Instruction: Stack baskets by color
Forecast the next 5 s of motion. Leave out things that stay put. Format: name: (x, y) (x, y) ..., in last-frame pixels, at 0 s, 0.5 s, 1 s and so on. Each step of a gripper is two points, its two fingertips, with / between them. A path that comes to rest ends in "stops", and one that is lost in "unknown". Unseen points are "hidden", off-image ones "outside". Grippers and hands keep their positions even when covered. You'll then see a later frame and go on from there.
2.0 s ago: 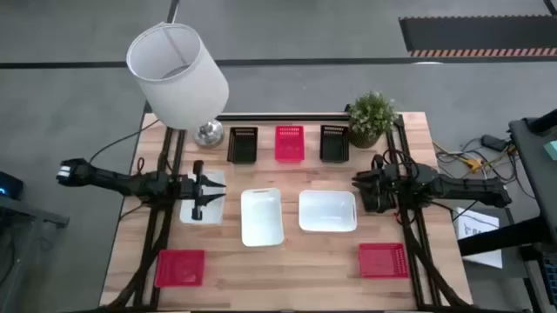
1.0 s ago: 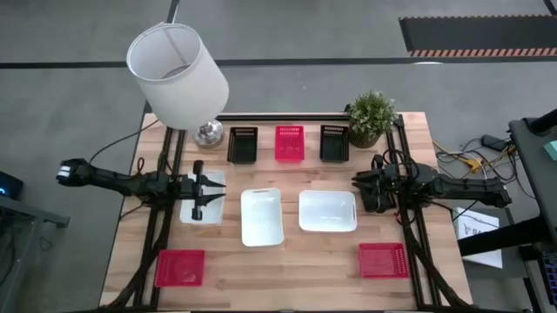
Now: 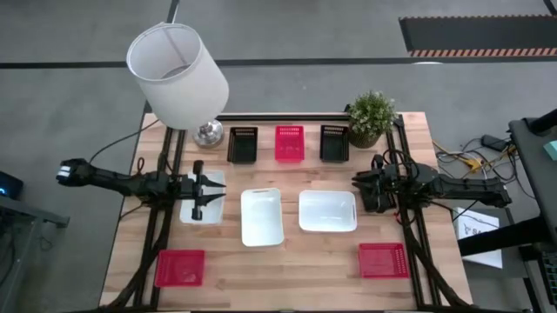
robot's left gripper: (228, 189)/(228, 195) (228, 189)/(228, 195) (228, 189)/(228, 195) (228, 189)/(228, 195) (228, 189)/(228, 195) (227, 185)/(227, 191) (207, 164)/(206, 169) (204, 156)/(203, 161) (219, 148)/(218, 152) (271, 175)/(274, 177) (281, 204)/(286, 204)

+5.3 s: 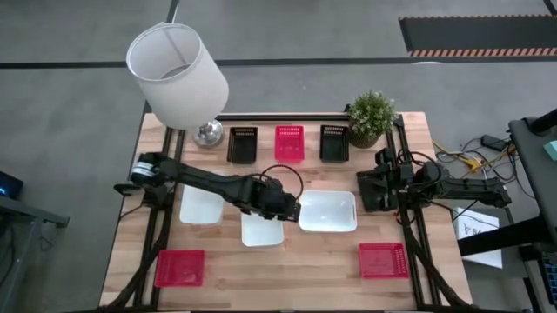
white plastic basket: (262, 217) (262, 217) (262, 217) (260, 215) (256, 211) (262, 207) (283, 199) (304, 192) (318, 192) (325, 198) (325, 202)
robot's left gripper: (279, 212)/(284, 213) (277, 211)/(282, 212) (279, 213)/(284, 215) (275, 213)/(281, 215) (277, 214)/(277, 214) (273, 211)/(273, 211) (285, 198)/(285, 198) (311, 209)/(311, 209) (322, 217)/(322, 217) (331, 221)/(331, 221) (332, 228)/(332, 228)

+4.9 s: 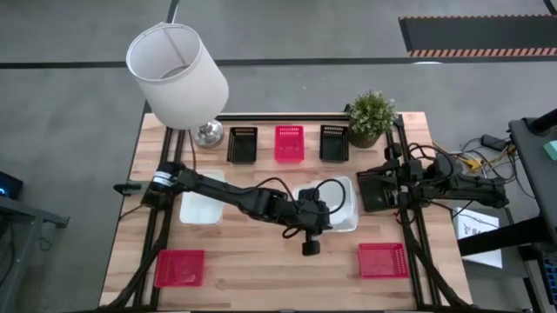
robot's left gripper: (332, 226)/(332, 226) (332, 230)/(332, 230) (332, 228)/(332, 228) (331, 225)/(331, 225) (331, 221)/(332, 225) (331, 218)/(332, 227) (320, 214)/(319, 225) (291, 195)/(290, 206) (271, 186)/(271, 198) stops
robot's right gripper: (362, 177)/(362, 173) (362, 178)/(361, 174) (361, 178)/(361, 174) (361, 178)/(361, 174) (361, 178)/(361, 174) (361, 179)/(360, 175) (357, 184)/(356, 181) (342, 193)/(341, 189) (332, 205)/(332, 201) (333, 216)/(333, 211) (332, 232)/(331, 222)

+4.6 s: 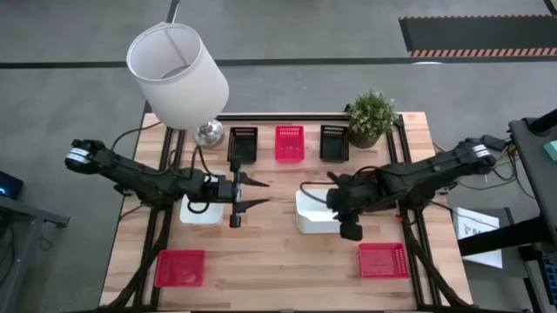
white plastic basket: (327, 208) (327, 208) (327, 202) (327, 196) (328, 192) (331, 194) (330, 198) (329, 203) (327, 203) stops
robot's right gripper: (334, 219)/(334, 213) (332, 233)/(331, 222) (328, 230)/(327, 224) (328, 227)/(328, 227) (327, 214)/(327, 214) (329, 219)/(329, 219) (328, 223)/(328, 223) (328, 227)/(328, 227) (326, 227)/(326, 225) (326, 229)/(326, 220) (326, 229)/(325, 220)

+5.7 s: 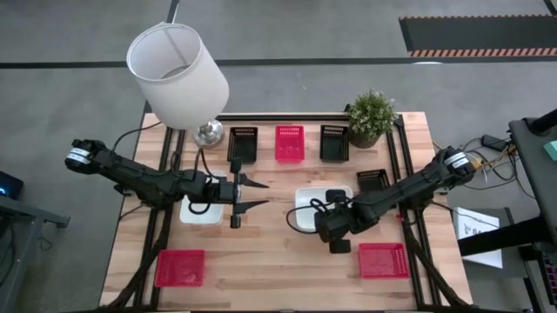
robot's left gripper: (269, 188)/(269, 200) (271, 190)/(271, 201) (278, 176)/(278, 188) (291, 179)/(293, 189) (272, 182)/(274, 191) (253, 162)/(254, 168) (252, 157)/(253, 166) (250, 154)/(252, 165) (251, 156)/(252, 163) (252, 160)/(253, 162) (255, 161)/(255, 161)
robot's right gripper: (326, 224)/(326, 224) (324, 218)/(324, 218) (326, 185)/(326, 185) (339, 179)/(339, 179) stops

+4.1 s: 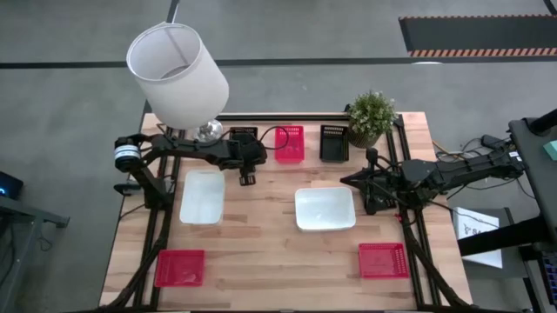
black slotted basket: (243, 145) (244, 146) (250, 149) (276, 161) (281, 189) (286, 218) (289, 222) (290, 221) (289, 218) (288, 208) (285, 195)
robot's left gripper: (252, 157)/(252, 162) (252, 161)/(253, 161) (257, 162)/(257, 162) (273, 179)/(273, 179) (269, 220)/(269, 220) (259, 232)/(259, 232) (262, 230)/(262, 230) (264, 229)/(264, 229) (267, 225)/(264, 228) (272, 200)/(268, 210) (263, 175)/(262, 186)
robot's right gripper: (340, 180)/(340, 180) (340, 180)/(340, 180) (340, 181)/(340, 179) (329, 189)/(328, 179) (335, 198)/(332, 187) (326, 202)/(320, 193) (319, 211)/(310, 204) (314, 218)/(307, 215) (313, 218)/(313, 218) (314, 213)/(314, 213) (311, 198)/(311, 198)

